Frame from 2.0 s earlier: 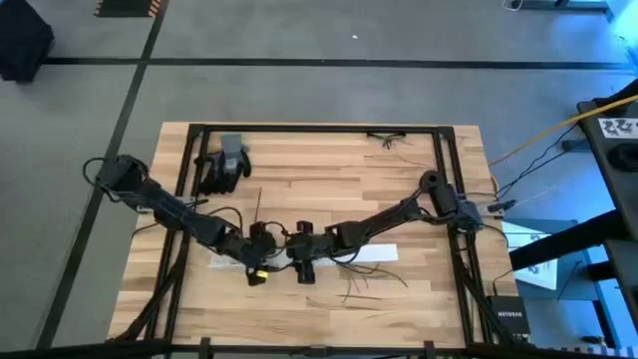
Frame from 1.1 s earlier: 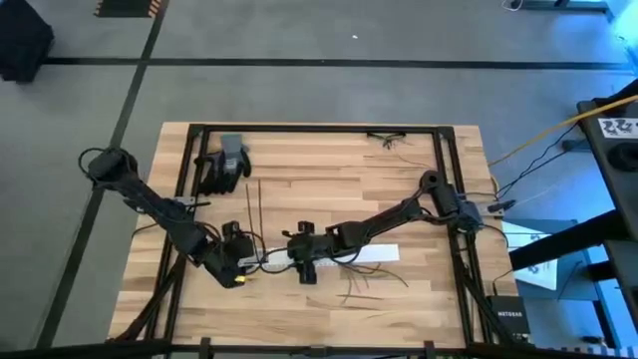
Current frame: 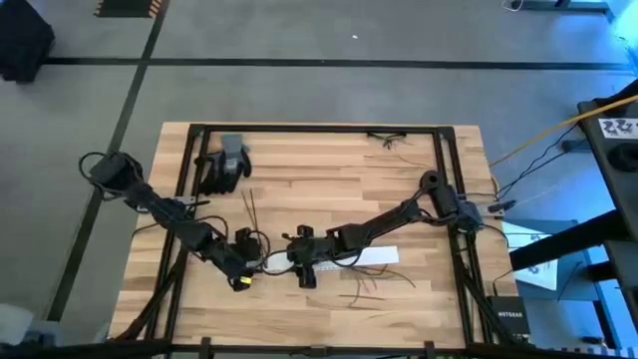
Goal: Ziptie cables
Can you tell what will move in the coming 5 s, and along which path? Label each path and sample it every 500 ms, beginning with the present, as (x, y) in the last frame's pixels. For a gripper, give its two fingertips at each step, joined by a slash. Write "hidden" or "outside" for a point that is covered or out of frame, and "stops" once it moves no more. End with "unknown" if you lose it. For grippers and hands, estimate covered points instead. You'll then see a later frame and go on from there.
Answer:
left gripper: (264, 261)/(262, 269) (264, 259)/(262, 267) (263, 256)/(261, 264) (260, 257)/(257, 266) (255, 259)/(252, 270) (257, 260)/(255, 269) (262, 260)/(259, 268) (261, 257)/(259, 264) (257, 252)/(256, 260) (254, 247)/(253, 255) (256, 245)/(255, 253)

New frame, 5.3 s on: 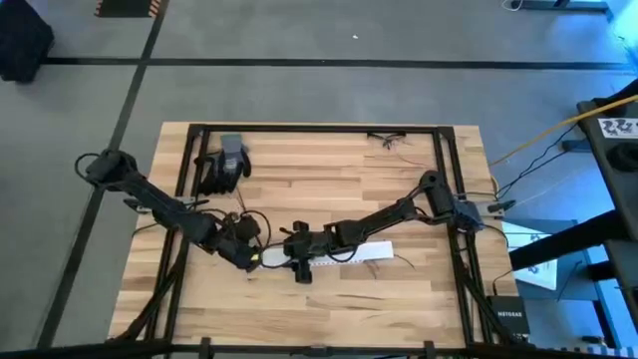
black zip tie: (249, 234) (249, 239) (249, 243) (247, 244) (246, 243) (244, 255) (252, 241) stops
left gripper: (258, 244)/(257, 252) (260, 247)/(258, 255) (262, 250)/(259, 257) (262, 259)/(259, 266) (265, 270)/(262, 276) (251, 279)/(248, 284) (253, 260)/(251, 265) (253, 257)/(251, 262) stops

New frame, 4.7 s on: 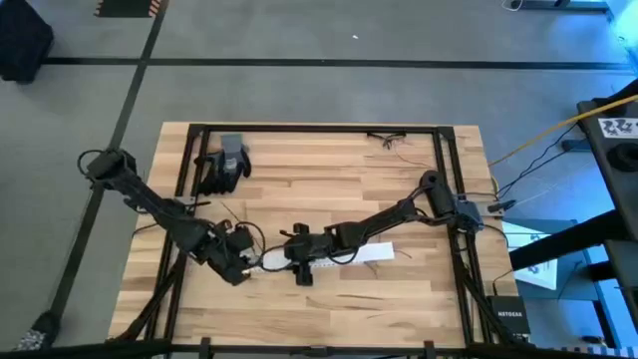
black zip tie: (249, 240) (250, 239) (250, 239) (253, 241) (256, 242) (255, 243) (252, 245) (249, 247) (255, 243) (262, 239) (262, 239)

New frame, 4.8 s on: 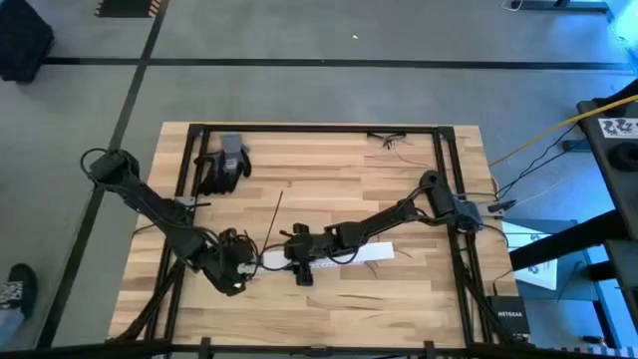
black zip tie: (262, 239) (262, 237) (261, 243) (255, 247) (252, 247) (251, 244) (250, 242) (247, 245) stops
left gripper: (253, 260)/(247, 276) (254, 259)/(249, 273) (256, 266)/(253, 271) (259, 268)/(257, 272) (258, 268)/(256, 272) (255, 268)/(253, 272) (252, 268)/(250, 272) (254, 270)/(252, 274) (258, 270)/(256, 274) (262, 272)/(260, 276) (253, 253)/(250, 268)

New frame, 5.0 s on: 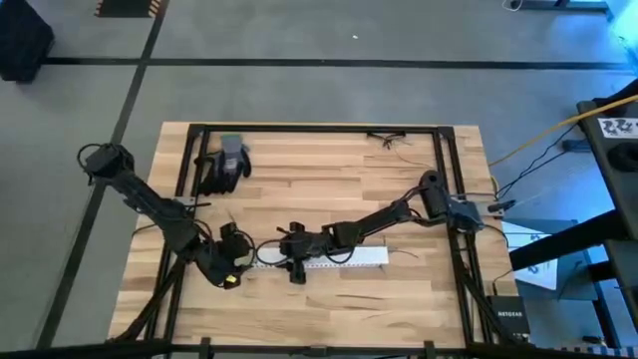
left gripper: (253, 253)/(250, 268) (246, 261)/(246, 279) (243, 255)/(244, 271) (251, 250)/(251, 268) (255, 252)/(253, 270) (256, 254)/(254, 271) (257, 256)/(256, 271) (258, 259)/(257, 272) (258, 263)/(257, 273) (259, 267)/(258, 274) (259, 269)/(258, 273)

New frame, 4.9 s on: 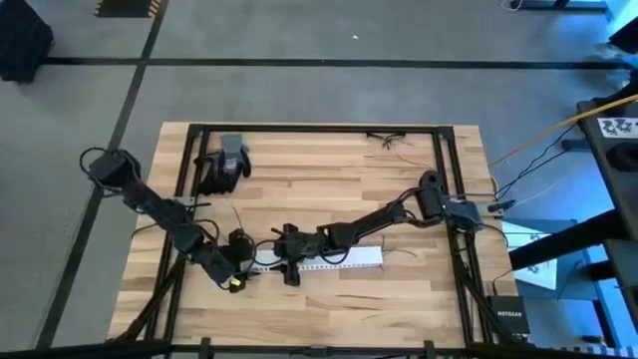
black zip tie: (245, 243) (245, 247) (245, 252) (245, 255) stops
left gripper: (259, 270)/(258, 274) (257, 266)/(256, 270) (255, 261)/(254, 267) (251, 257)/(249, 271) (250, 260)/(249, 281) (249, 261)/(248, 275) (249, 261)/(248, 268) (251, 259)/(250, 263) stops

